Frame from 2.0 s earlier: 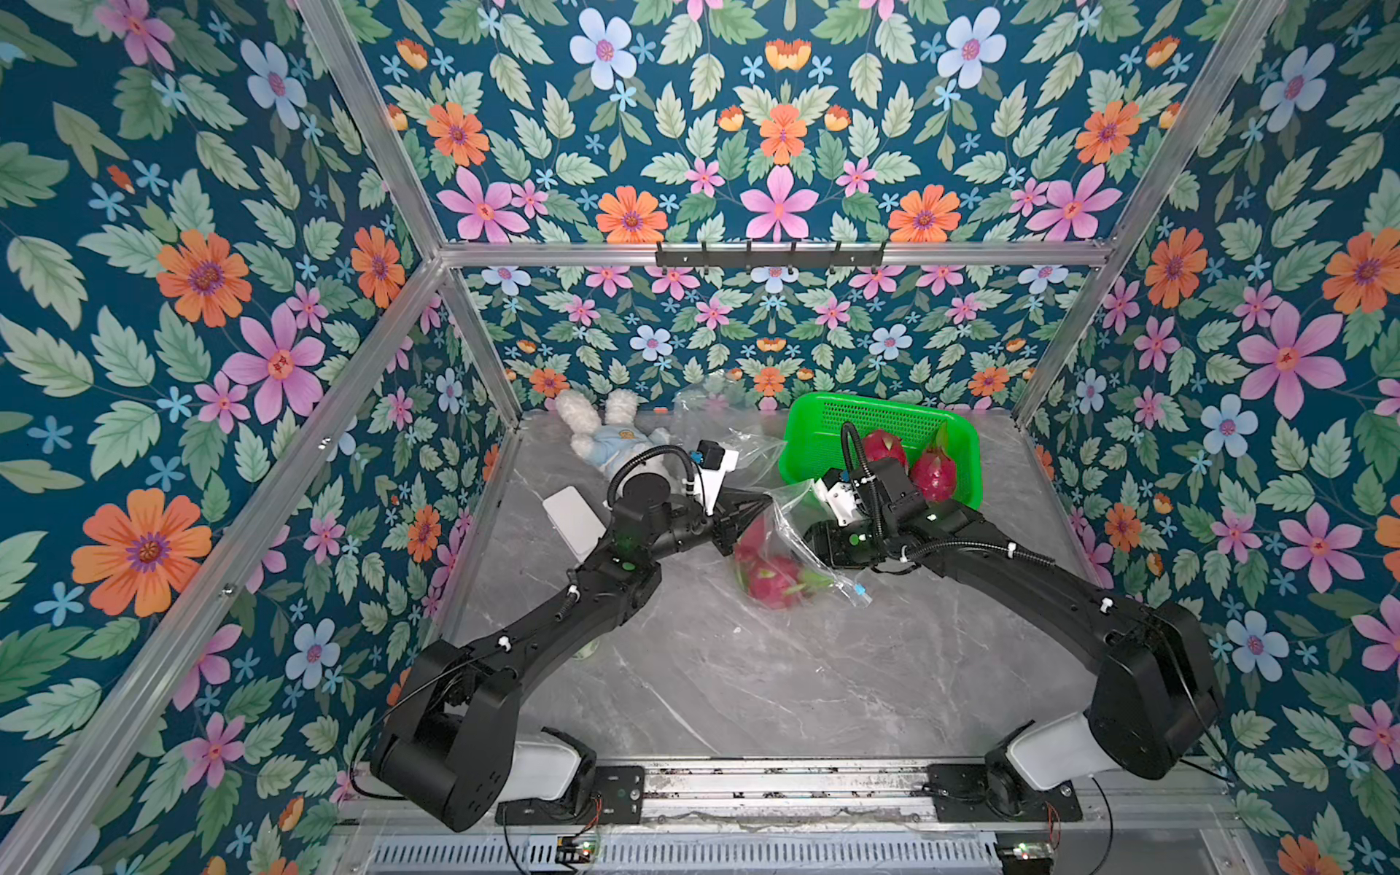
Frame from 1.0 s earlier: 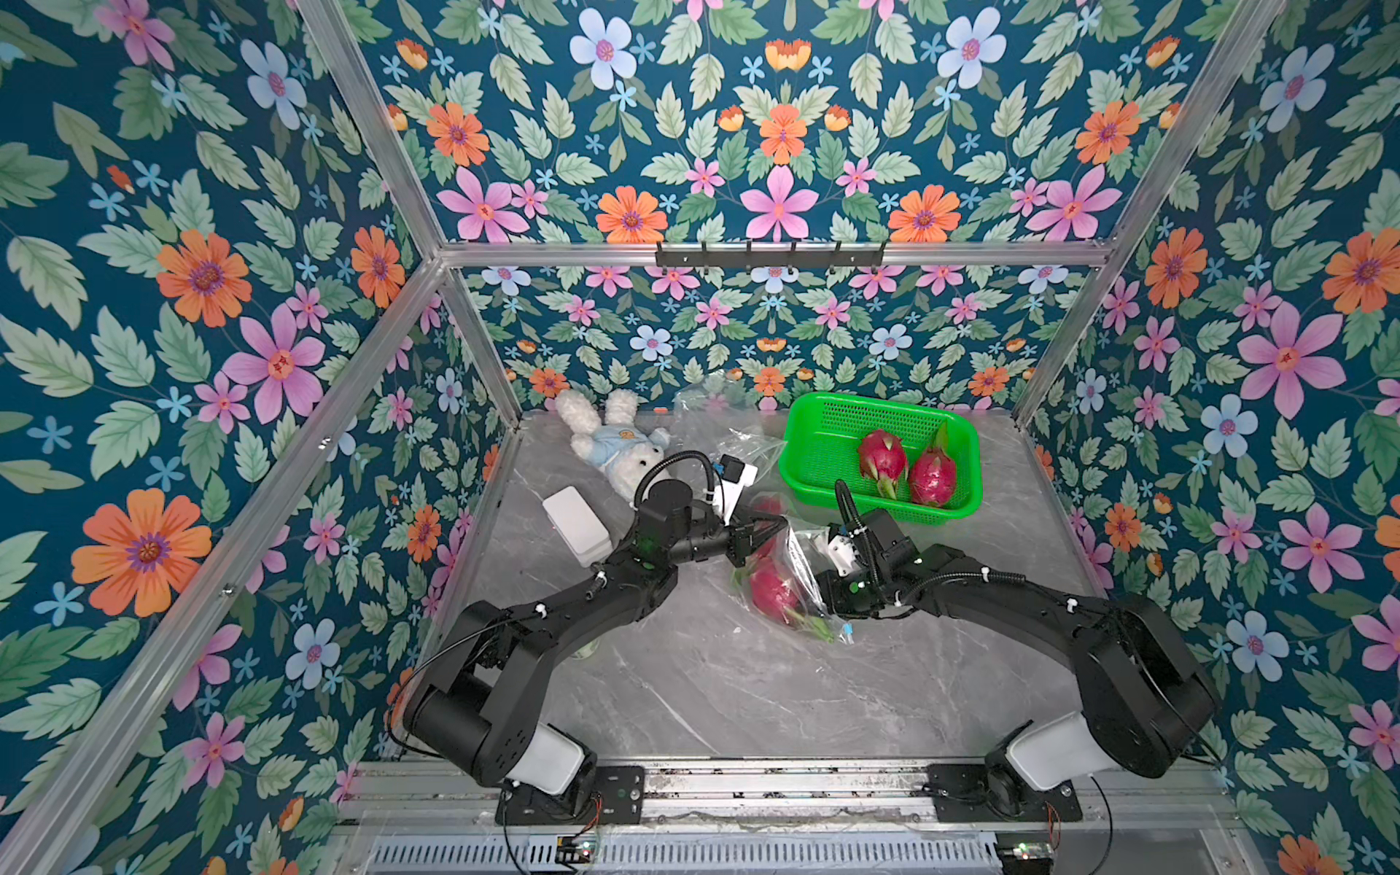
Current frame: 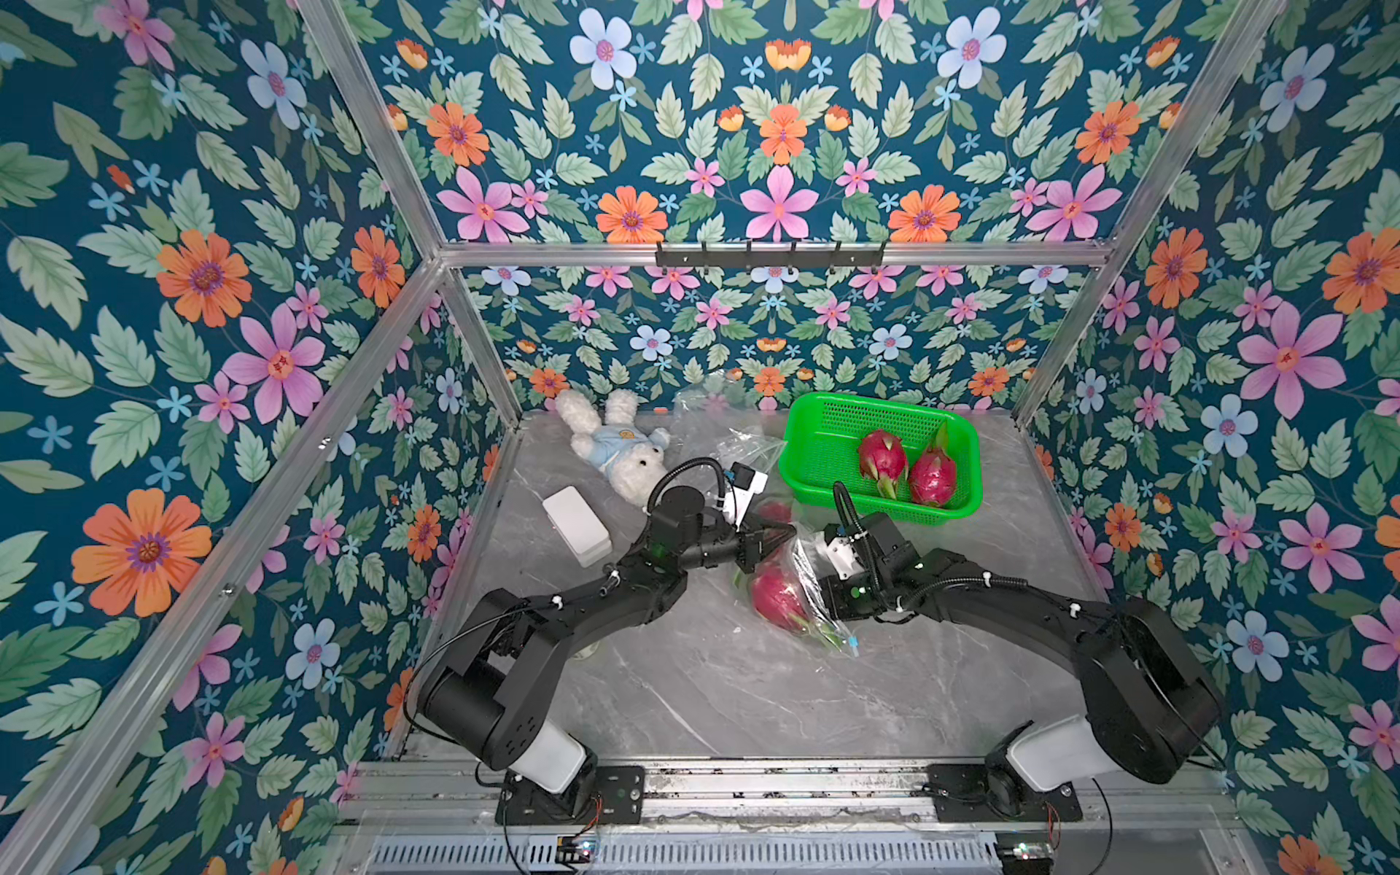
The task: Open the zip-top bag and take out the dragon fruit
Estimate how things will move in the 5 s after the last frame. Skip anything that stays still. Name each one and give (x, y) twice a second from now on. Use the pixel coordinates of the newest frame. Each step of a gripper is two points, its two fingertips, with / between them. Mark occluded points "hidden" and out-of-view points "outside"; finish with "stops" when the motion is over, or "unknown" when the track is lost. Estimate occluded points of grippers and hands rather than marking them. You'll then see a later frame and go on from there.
pink dragon fruit: (781, 597) (777, 604) (775, 609) (774, 610) (780, 595) (800, 578) (806, 577) (815, 591) (826, 613) (827, 630) (837, 630)
robot's left gripper: (795, 529)/(795, 529) (768, 528)/(777, 534) (755, 569)/(764, 572) (758, 574)/(766, 576) (755, 567)/(763, 569) (729, 567)/(750, 571) (748, 571)/(748, 571) (732, 547)/(732, 547) (725, 537)/(725, 537) stops
robot's right gripper: (804, 611)/(818, 610) (803, 626)/(820, 625) (795, 631)/(811, 631) (789, 646)/(805, 645) (794, 633)/(796, 633) (816, 612)/(818, 612) (816, 615)/(818, 615) (827, 631)/(829, 631) (837, 657)/(839, 657) (844, 676)/(845, 677) (850, 673)/(851, 674)

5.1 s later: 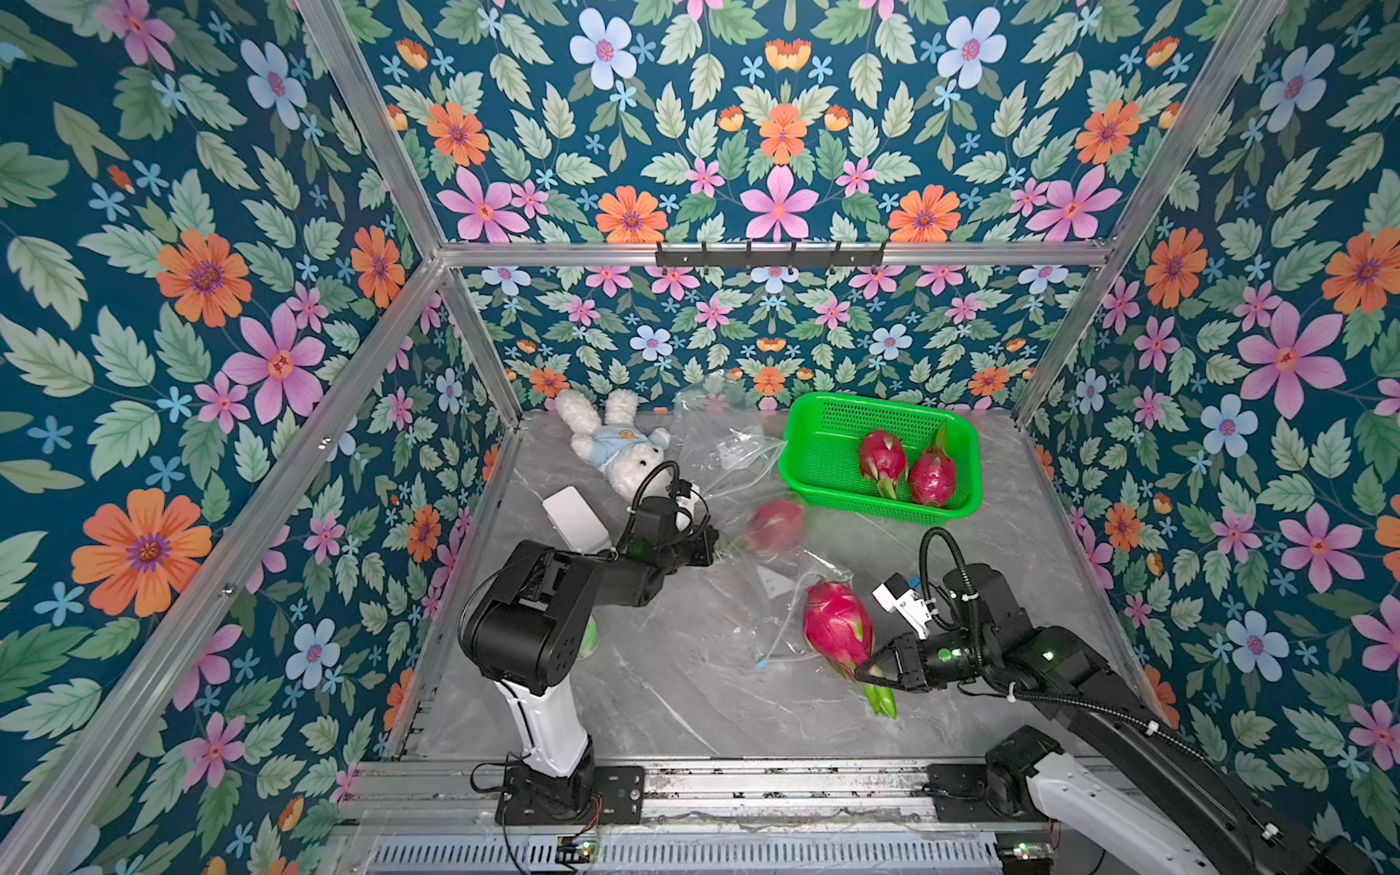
clear zip-top bag: (783, 573) (781, 564) (796, 568) (808, 578) (811, 582) (812, 582) (813, 582) (814, 582) (812, 582) (811, 579) (806, 565)
pink dragon fruit: (840, 630) (866, 584) (891, 476) (878, 418) (847, 423) (846, 431) (851, 438) stops
robot's left gripper: (715, 534)/(715, 534) (714, 542)/(714, 542) (704, 552)/(704, 552) (692, 554)/(706, 556) (660, 527)/(706, 523) (658, 515)/(695, 509) (669, 526)/(717, 526) (725, 533)/(774, 554) (793, 571)/(839, 606) (838, 594)/(866, 620) (837, 609)/(838, 610)
robot's right gripper: (855, 676)/(856, 676) (873, 630)/(875, 630) (894, 515)/(896, 515) (877, 449)/(879, 450) (846, 452)/(848, 452) (857, 471)/(859, 472) (855, 445)/(873, 453) (877, 465)/(909, 478) (901, 499)/(931, 517) (911, 541)/(943, 564) (914, 543)/(947, 567)

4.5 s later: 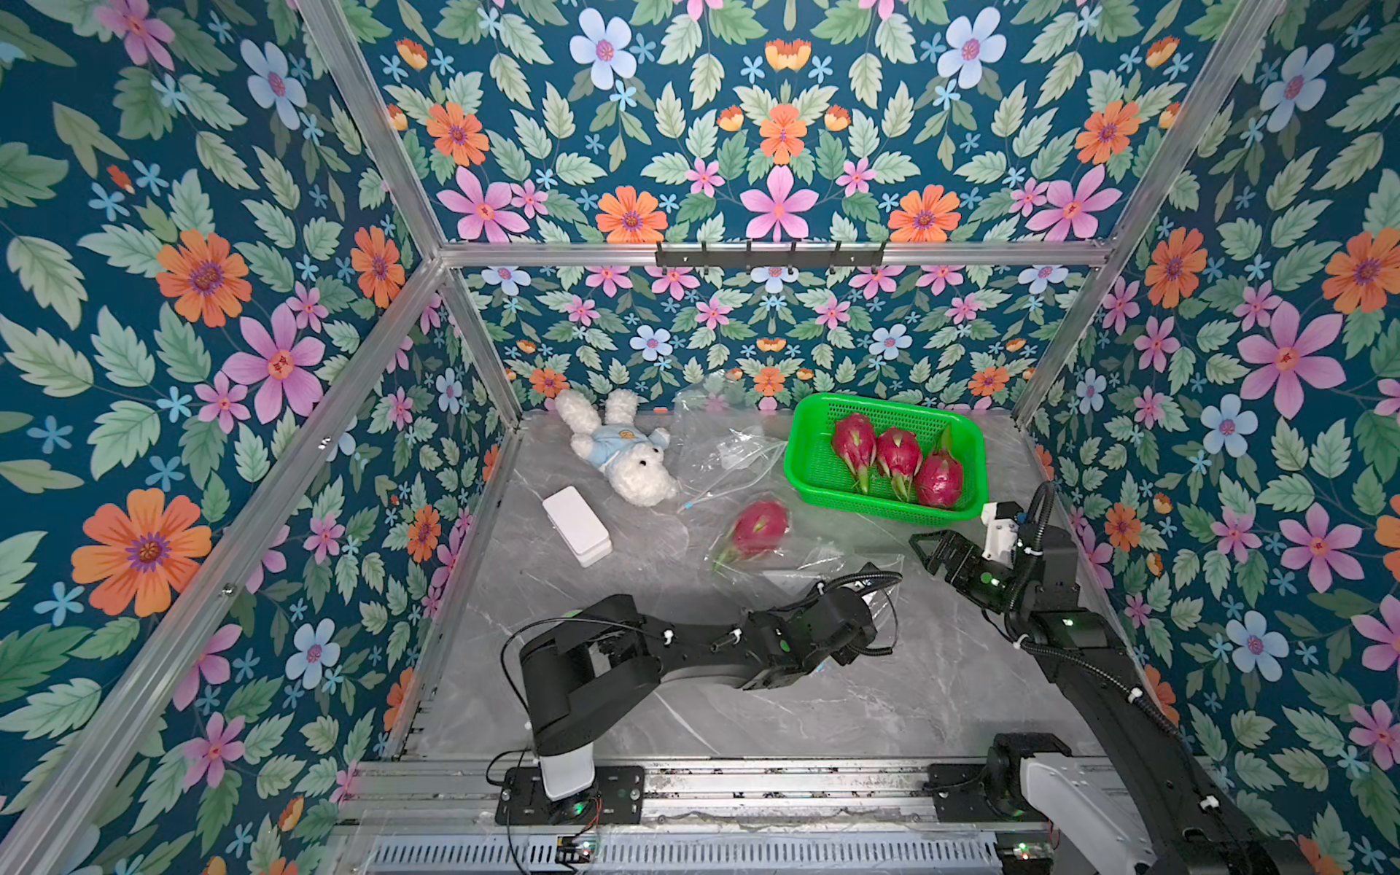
clear zip-top bag: (812, 580) (807, 566) (802, 552) (797, 546) (793, 543) (783, 538) (777, 532) (772, 532) (765, 537) stops
pink dragon fruit: (757, 529) (753, 526) (749, 523) (747, 521) (746, 519) hidden hidden (739, 512) (735, 519) stops
robot's left gripper: (837, 593)/(866, 620) (837, 608)/(841, 612) (832, 569)/(832, 569) (845, 556)/(845, 556) (837, 546)/(837, 546) (820, 536)/(820, 536) (817, 514)/(817, 514) (815, 518)/(815, 518) (716, 506)/(754, 512) (679, 527)/(712, 524) (709, 550)/(723, 547)
robot's right gripper: (911, 539)/(942, 563) (914, 543)/(947, 567) (910, 554)/(925, 563) (856, 554)/(860, 556) (832, 538)/(832, 538) (793, 519)/(793, 519) (802, 533)/(802, 533) (768, 526)/(768, 526) (770, 534)/(772, 536) (758, 532)/(761, 534) (741, 538)/(746, 542)

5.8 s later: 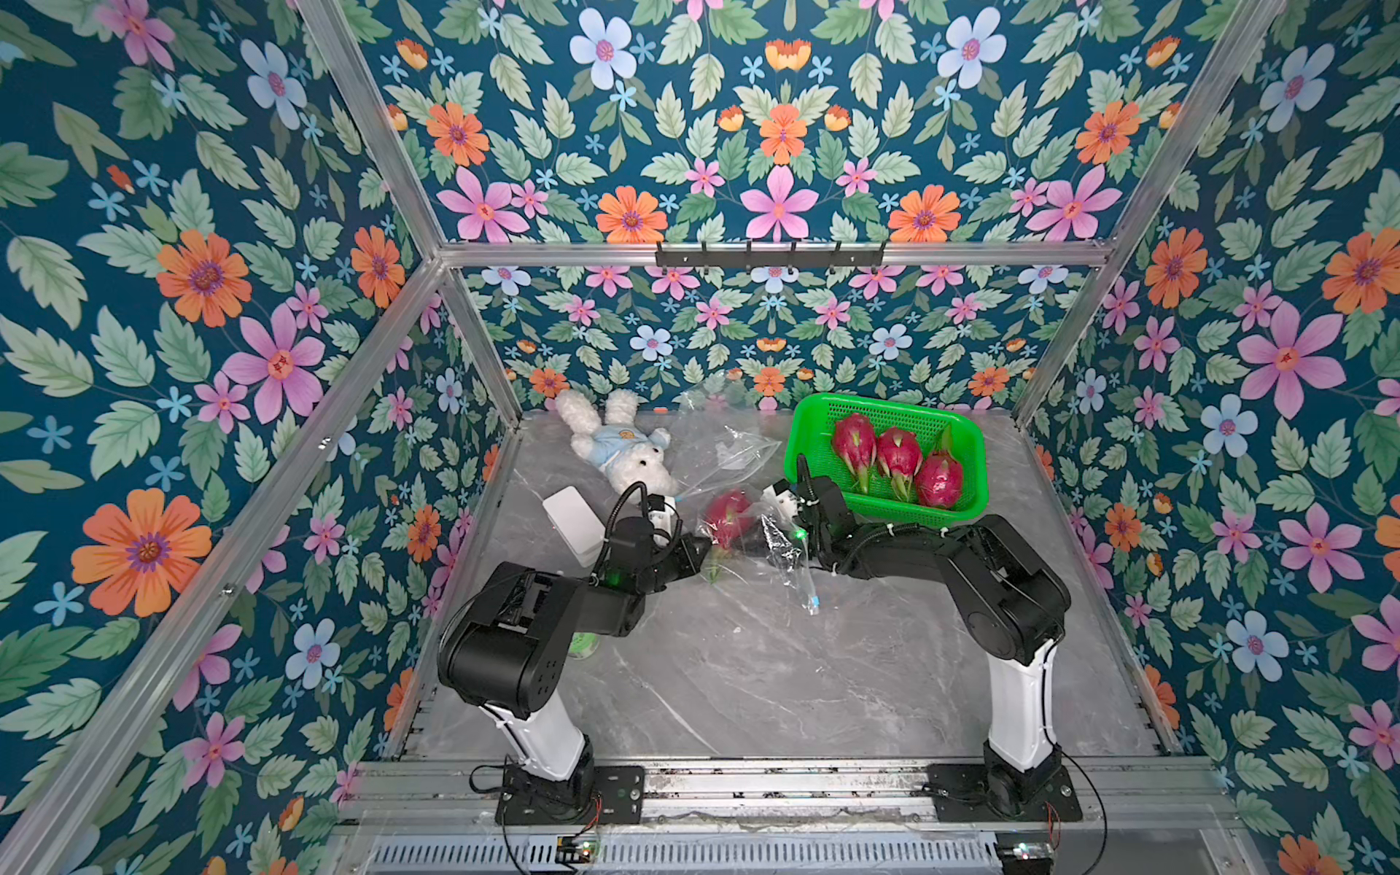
clear zip-top bag: (757, 542) (752, 541) (754, 539) (761, 538) (759, 533) (757, 528) (755, 523) (758, 516) (787, 503) (797, 510) (807, 531)
pink dragon fruit: (726, 521) (720, 521) (722, 519) (728, 516) (731, 513) (734, 510) (733, 505) (736, 497) (766, 477) (774, 480) (784, 500)
robot's left gripper: (710, 542)/(710, 542) (710, 556)/(710, 556) (717, 555)/(717, 555) (703, 524)/(727, 518) (709, 505)/(734, 500) (717, 508)/(734, 504) (717, 510)/(731, 506) (712, 512)/(728, 506) (703, 480)/(729, 477) (736, 518)/(750, 516) (744, 516)/(745, 516)
robot's right gripper: (733, 543)/(743, 550) (730, 546)/(739, 552) (719, 543)/(731, 549) (742, 545)/(753, 550) (735, 536)/(749, 543) (730, 536)/(745, 542) (721, 532)/(735, 538) (728, 534)/(729, 535) (758, 506)/(760, 509) (770, 512)/(772, 515) (777, 522)/(780, 525)

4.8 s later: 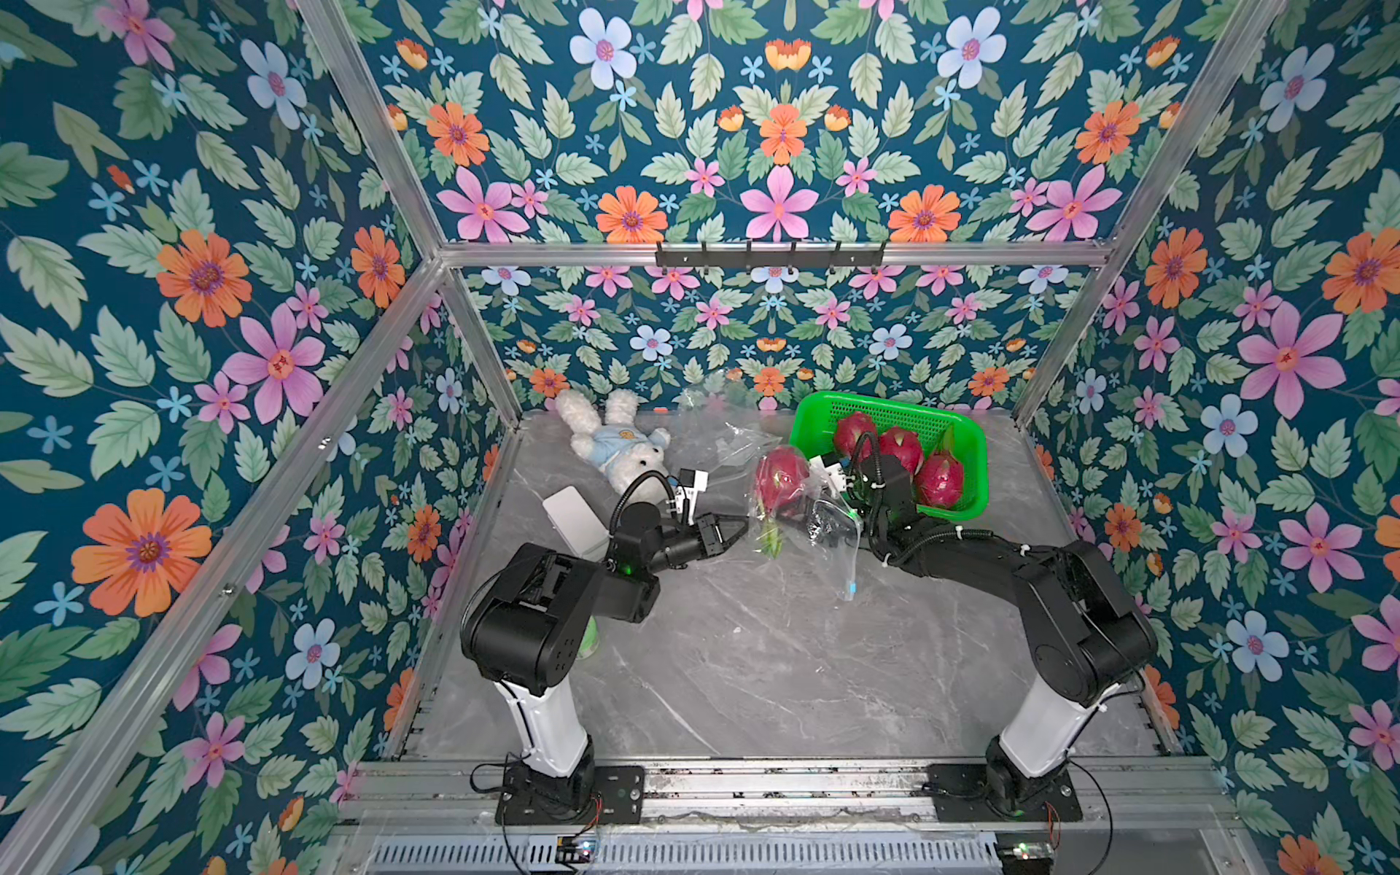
clear zip-top bag: (803, 514) (811, 551) (809, 571) (815, 570) (820, 569) (816, 567) (801, 564) (799, 559) (797, 555) (793, 553) (787, 549)
pink dragon fruit: (779, 481) (791, 523) (798, 547) (801, 546) (804, 545) (800, 541) (781, 532) (779, 530) (775, 527) (770, 524) (761, 521)
robot's left gripper: (752, 520)/(752, 520) (730, 527)/(730, 527) (724, 540)/(724, 540) (716, 540)/(729, 539) (741, 576)/(769, 570) (760, 571)/(760, 571) (731, 567)/(731, 567) (731, 567)/(731, 567) (740, 567)/(740, 567) stops
robot's right gripper: (772, 513)/(774, 516) (787, 556)/(790, 562) (795, 575)/(799, 581) (807, 583)/(814, 589) (800, 573)/(806, 579) (797, 570)/(808, 583) (812, 554)/(820, 565) (798, 555)/(805, 562) (773, 548)/(789, 556) (774, 554)/(799, 560) (760, 551)/(787, 555)

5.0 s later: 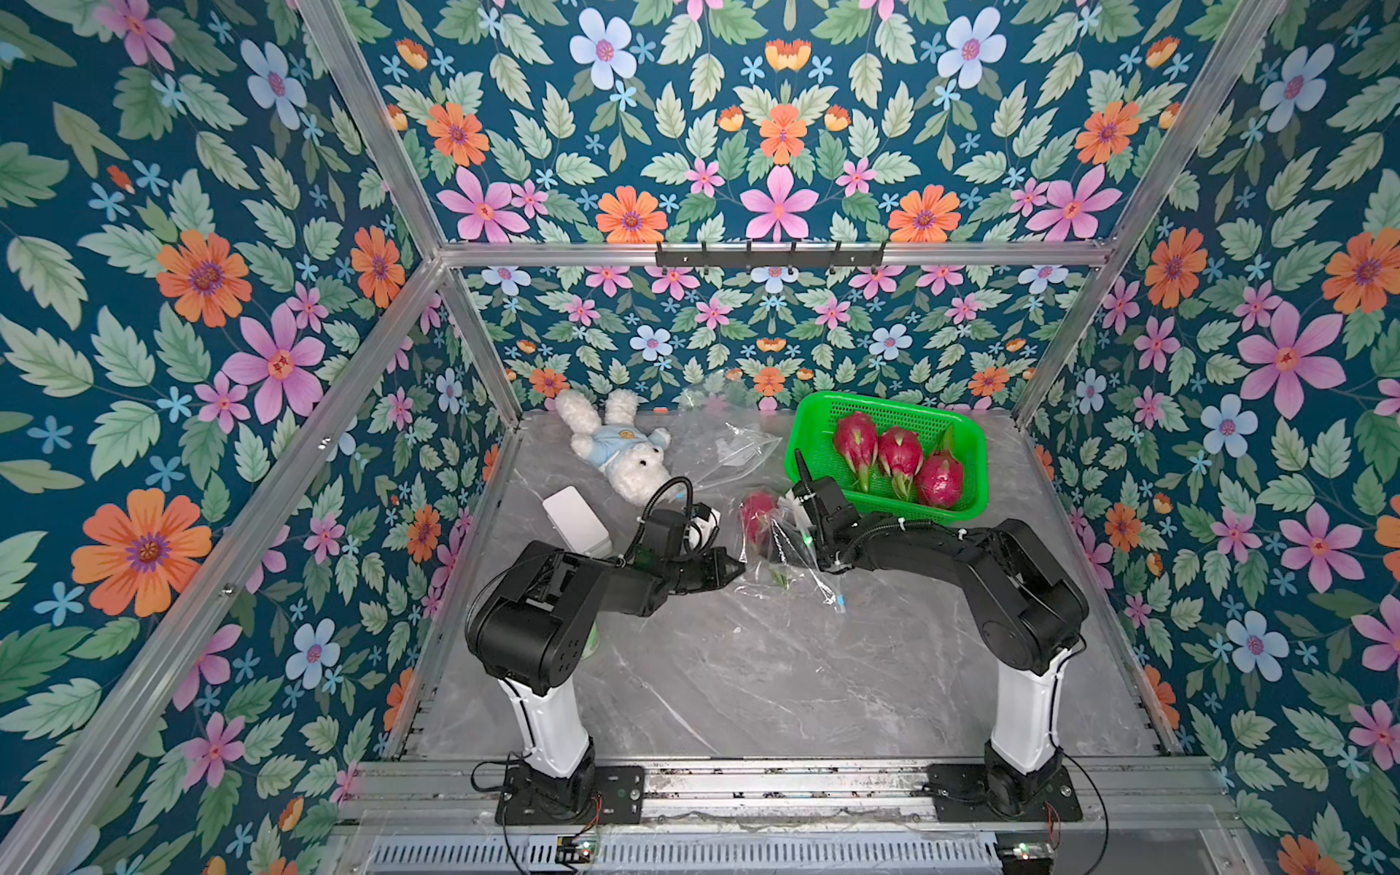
clear zip-top bag: (787, 549) (784, 545) (788, 546) (778, 541) (754, 523) (728, 498) (733, 494) (737, 486) (742, 477) (742, 492) (759, 553)
pink dragon fruit: (761, 521) (756, 516) (766, 514) (779, 518) (781, 538) (789, 548) (825, 547) (829, 545) (825, 545) (855, 492) (853, 437)
robot's left gripper: (744, 569)/(744, 569) (745, 565)/(745, 565) (739, 557)/(739, 557) (722, 525)/(722, 525) (691, 484)/(691, 484) (635, 469)/(635, 469) (641, 479)/(641, 479) (687, 478)/(687, 478) (653, 445)/(653, 445) (647, 478)/(647, 478) (667, 530)/(667, 530)
robot's right gripper: (760, 551)/(787, 555) (766, 543)/(781, 544) (784, 539)/(786, 539) (787, 551)/(788, 552) (789, 574)/(790, 576) (796, 580)/(797, 581) (844, 575)/(846, 576) (834, 569)/(835, 570) (836, 579)/(837, 580) (861, 525)/(862, 526) (858, 466)/(859, 468)

